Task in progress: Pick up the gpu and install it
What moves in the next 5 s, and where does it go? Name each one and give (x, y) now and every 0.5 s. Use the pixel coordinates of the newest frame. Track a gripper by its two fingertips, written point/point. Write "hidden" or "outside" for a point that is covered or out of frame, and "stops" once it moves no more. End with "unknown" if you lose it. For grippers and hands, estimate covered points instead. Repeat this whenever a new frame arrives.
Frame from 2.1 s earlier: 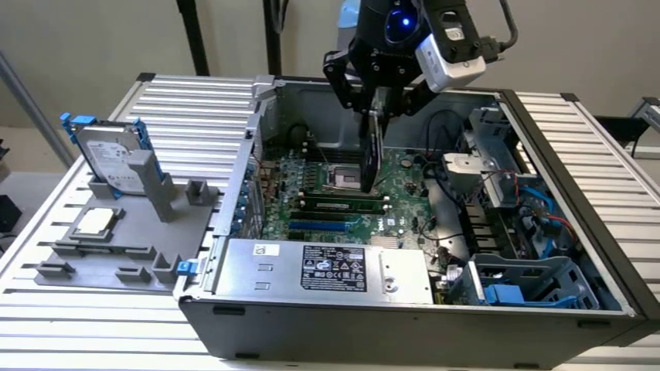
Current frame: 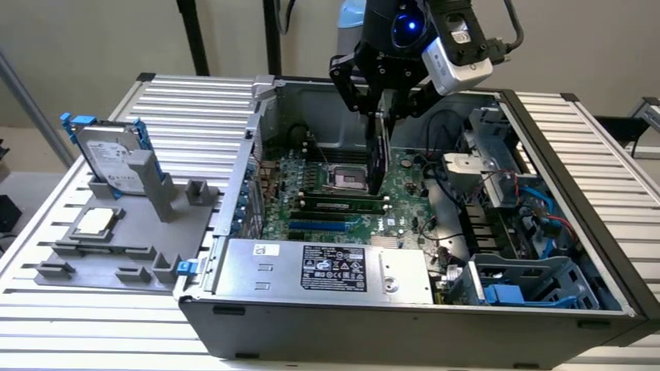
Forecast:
gripper: (384, 136)/(370, 135) (383, 136)/(369, 135) (382, 136)/(368, 136) (381, 135)/(368, 137) (380, 135)/(367, 137) (380, 136)/(367, 139) (378, 137)/(366, 140) (377, 138)/(366, 142) (376, 139)/(366, 144) stops

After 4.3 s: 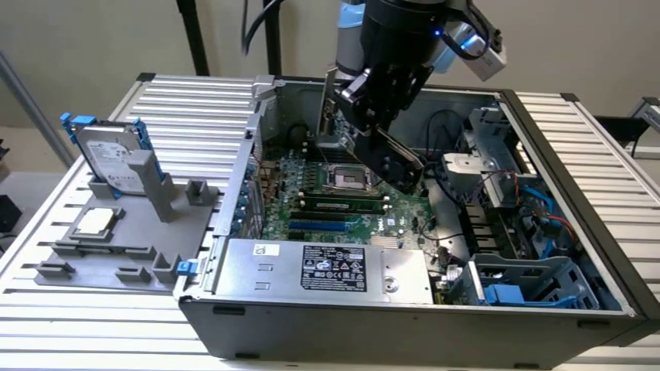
black graphics card: (373, 147) (373, 148) (372, 149) (372, 150) (371, 150) (370, 151) (369, 152) (368, 153) (366, 156) (361, 158) (353, 161)
gripper: (375, 139)/(365, 145) (374, 141)/(365, 147) (374, 143)/(366, 150) (374, 144)/(367, 151) (374, 144)/(368, 152) (373, 144)/(368, 153) (372, 146)/(369, 155) (372, 147)/(370, 157) (372, 150)/(370, 160) (364, 152)/(362, 162) (355, 155)/(354, 165)

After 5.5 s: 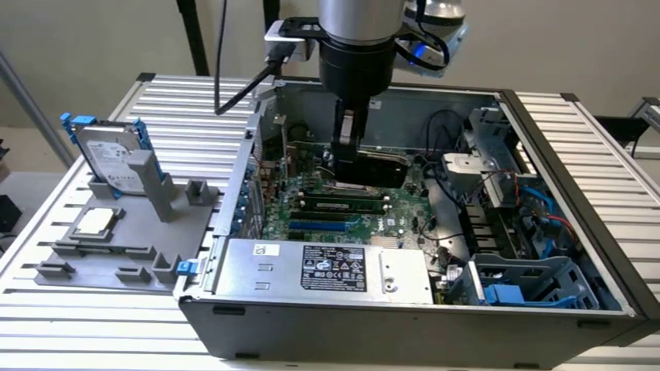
black graphics card: (345, 165) (344, 168) (341, 172) (336, 176) (332, 180) (328, 184) (325, 189) (322, 193) (319, 198) (317, 204) (316, 206)
gripper: (349, 158)/(347, 168) (348, 162)/(346, 172) (346, 166)/(345, 175) (343, 169)/(342, 179) (336, 173)/(335, 183) (329, 178)/(328, 188) (324, 183)/(323, 193) (324, 188)/(323, 198) (323, 193)/(322, 203) (319, 200)/(318, 210) (319, 202)/(318, 211)

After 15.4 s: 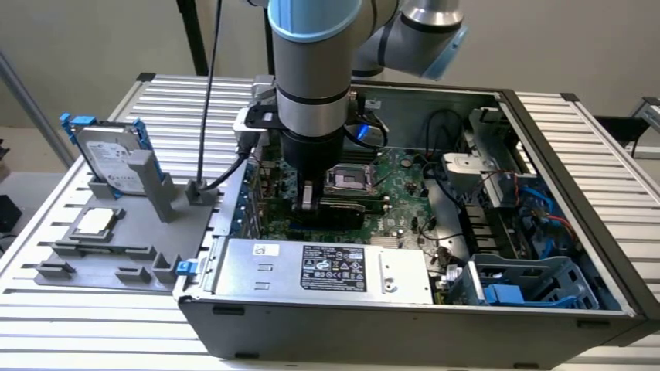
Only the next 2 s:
gripper: (313, 205)/(311, 219) (313, 199)/(311, 213) (314, 189)/(312, 203) (313, 187)/(313, 192) (313, 189)/(313, 189)

